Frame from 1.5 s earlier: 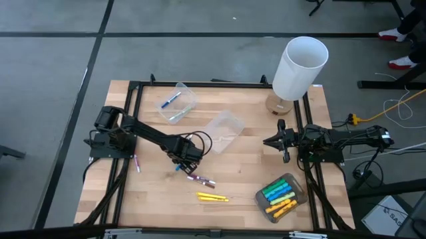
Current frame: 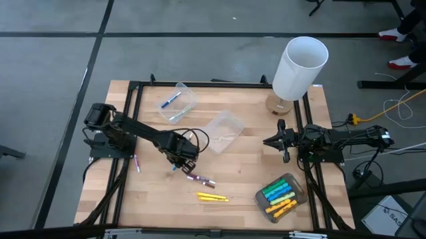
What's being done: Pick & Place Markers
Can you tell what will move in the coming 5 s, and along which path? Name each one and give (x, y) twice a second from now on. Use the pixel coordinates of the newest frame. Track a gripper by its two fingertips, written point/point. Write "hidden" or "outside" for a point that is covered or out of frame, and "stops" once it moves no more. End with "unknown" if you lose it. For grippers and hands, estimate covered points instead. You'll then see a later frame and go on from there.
light blue marker: (181, 159) hidden hidden hidden hidden (171, 101) stops
robot's left gripper: (179, 163)/(180, 164) (185, 148)/(186, 149) (185, 123)/(186, 124) (176, 104)/(177, 105) (170, 100)/(171, 101) (170, 105)/(171, 105) (170, 105)/(171, 106) (170, 105)/(172, 107) (169, 104)/(172, 107) (170, 101)/(174, 104) (178, 108)/(179, 109)

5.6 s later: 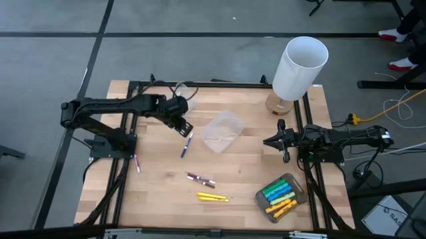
robot's left gripper: (185, 127)/(185, 127) (188, 139)/(188, 139) (190, 146)/(190, 146) (185, 147)/(189, 149) (180, 149)/(188, 154) (179, 144)/(186, 150) (180, 144)/(187, 149) (180, 145)/(187, 151) (181, 148)/(184, 150) (182, 150)/(183, 150) (181, 148)/(181, 148)

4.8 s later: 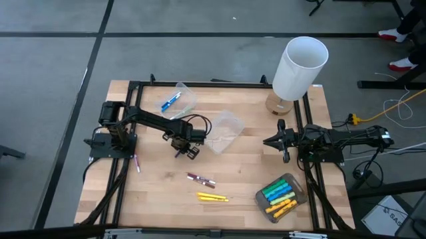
dark blue marker: (183, 147) (180, 141) (181, 128) (179, 114) (177, 107) stops
robot's left gripper: (181, 150)/(182, 151) (179, 144)/(180, 144) (180, 128)/(181, 129) (180, 114)/(181, 114) (174, 102)/(175, 103) (171, 99)/(171, 100) (172, 103)/(173, 104) (174, 107)/(175, 108) (173, 107)/(175, 108) (172, 107)/(175, 109) (175, 109)/(179, 111)

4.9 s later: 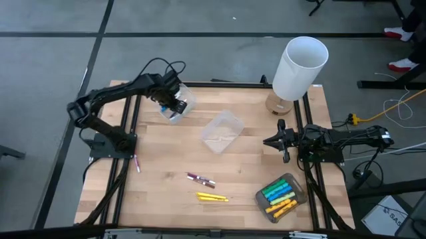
robot's left gripper: (174, 108)/(178, 110) (178, 117)/(182, 119) (171, 142)/(175, 143) (162, 157)/(167, 158) (148, 163)/(153, 163) (140, 164)/(145, 164) (139, 167)/(144, 167) (135, 163)/(141, 163) (132, 164)/(143, 165) (134, 165)/(144, 165) (136, 165)/(144, 166)

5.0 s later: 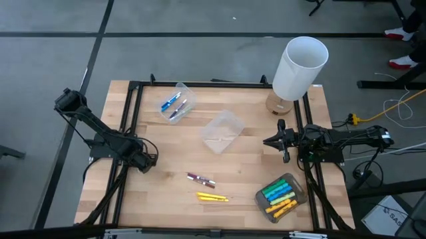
robot's left gripper: (136, 165)/(144, 166) (140, 167)/(143, 167) (143, 169)/(143, 169) (153, 165)/(153, 165) (154, 163)/(154, 163) (148, 151)/(149, 151) (151, 151)/(151, 151) (163, 151)/(163, 151) (165, 158)/(165, 158) (153, 147)/(153, 147) (145, 137)/(145, 137)

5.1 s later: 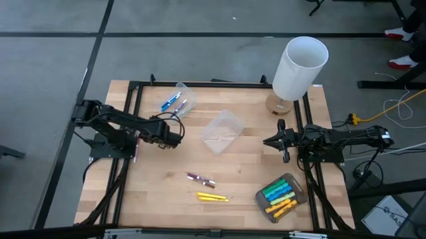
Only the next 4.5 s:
pink marker: (136, 151) (136, 151) (136, 151) (136, 151) (136, 151) (136, 153) (136, 156) (137, 160) (141, 166) (145, 170)
robot's left gripper: (145, 135)/(145, 135) (139, 133)/(139, 133) (138, 134)/(138, 134) (136, 133)/(136, 133) (138, 130)/(138, 130) (137, 135)/(137, 135) (140, 140)/(140, 140) (146, 148)/(146, 148) (162, 156)/(162, 156) (175, 160)/(175, 160)

